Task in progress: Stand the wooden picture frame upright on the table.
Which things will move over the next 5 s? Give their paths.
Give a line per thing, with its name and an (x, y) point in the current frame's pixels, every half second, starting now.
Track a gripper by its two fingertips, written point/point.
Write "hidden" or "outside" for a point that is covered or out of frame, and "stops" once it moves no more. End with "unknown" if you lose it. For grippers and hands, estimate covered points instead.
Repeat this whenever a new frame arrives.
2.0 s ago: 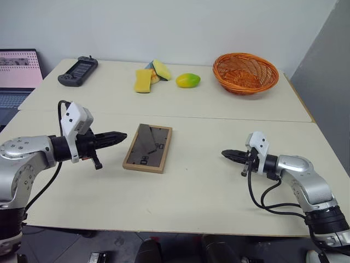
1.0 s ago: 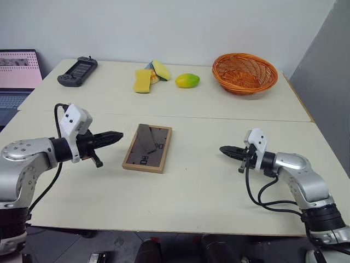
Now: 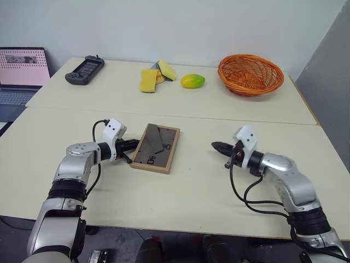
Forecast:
wooden picture frame: (156, 148) (157, 149) (157, 149) (172, 150) (192, 152) (194, 154) (192, 156) stops
left gripper: (140, 143)/(139, 141) (141, 144)/(140, 142) (141, 147)/(140, 145) (155, 152)/(154, 151) (174, 155)/(174, 153) (175, 154)/(174, 152) (161, 158)/(161, 156) (160, 159)/(158, 157) (163, 160)/(160, 161) (173, 158)/(169, 161) (180, 160)/(174, 165)
right gripper: (211, 145)/(212, 143) (186, 150)/(188, 149) (177, 152)/(178, 150) (191, 151)/(192, 150) (211, 153)/(212, 151) (210, 153)/(211, 151) (210, 153)/(211, 152) (217, 156)/(218, 155) (221, 158)/(222, 156) (220, 158)/(220, 156) (212, 156)/(213, 155)

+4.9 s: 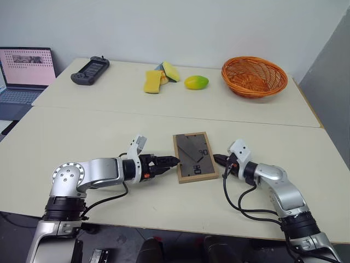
wooden picture frame: (195, 157) (193, 157) (188, 157) (185, 157) (184, 157) (180, 156) (179, 155) (181, 152) (183, 142) (188, 118) (192, 110)
left gripper: (180, 161)/(174, 165) (182, 160)/(174, 167) (182, 161)/(174, 169) (181, 161)/(173, 170) (180, 161)/(173, 170) (180, 160)/(172, 168) (179, 160)/(173, 166) (178, 160)/(174, 164) (177, 152)/(175, 154) (178, 134)/(175, 131) (180, 127)/(177, 122)
right gripper: (212, 157)/(213, 155) (209, 155)/(210, 154) (205, 153)/(206, 152) (204, 151)/(205, 149) (209, 150)/(210, 148) (200, 155)/(201, 153) (197, 157)/(198, 155) (198, 155)/(199, 153) (202, 147)/(204, 146) (211, 130)/(212, 129) (213, 103)/(214, 101)

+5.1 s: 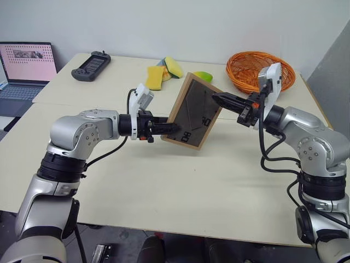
wooden picture frame: (193, 111) (197, 109) (194, 107) (194, 104) (193, 94) (191, 129) (191, 127) (193, 127) (193, 132) (192, 137) (191, 139)
left gripper: (181, 128)/(178, 122) (183, 127)/(179, 121) (182, 125)/(178, 119) (180, 121)/(177, 116) (180, 113)/(177, 110) (180, 140)/(176, 140) (181, 138)/(177, 138) (183, 138)/(179, 138) (184, 142)/(180, 142) (181, 146)/(177, 146) (181, 148)/(177, 148)
right gripper: (212, 96)/(214, 94) (209, 98)/(212, 92) (210, 103)/(213, 95) (210, 107)/(215, 101) (216, 111)/(223, 104) (224, 121)/(228, 110) (218, 118)/(224, 107) (215, 119)/(220, 102) (212, 126)/(214, 108) (212, 129)/(215, 113) (212, 130)/(215, 117)

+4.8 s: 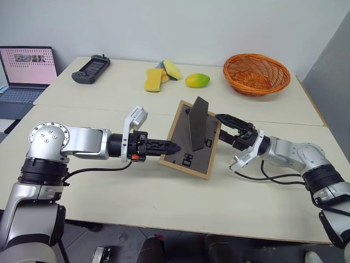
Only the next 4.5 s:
wooden picture frame: (191, 140) (192, 138) (191, 139) (191, 140) (186, 124) (183, 101) (180, 123) (177, 137) stops
left gripper: (180, 148)/(177, 148) (181, 147)/(177, 147) (182, 146)/(176, 146) (172, 146)/(163, 144) (158, 149)/(151, 142) (149, 157)/(144, 144) (141, 170)/(136, 155) (138, 173)/(133, 157) (137, 169)/(131, 154) (135, 166)/(129, 150)
right gripper: (212, 131)/(215, 116) (212, 128)/(214, 118) (211, 128)/(212, 121) (211, 129)/(212, 122) (205, 125)/(207, 117) (193, 123)/(199, 116) (184, 148)/(190, 141) (181, 163)/(186, 154) (180, 164)/(186, 154) (179, 166)/(186, 153)

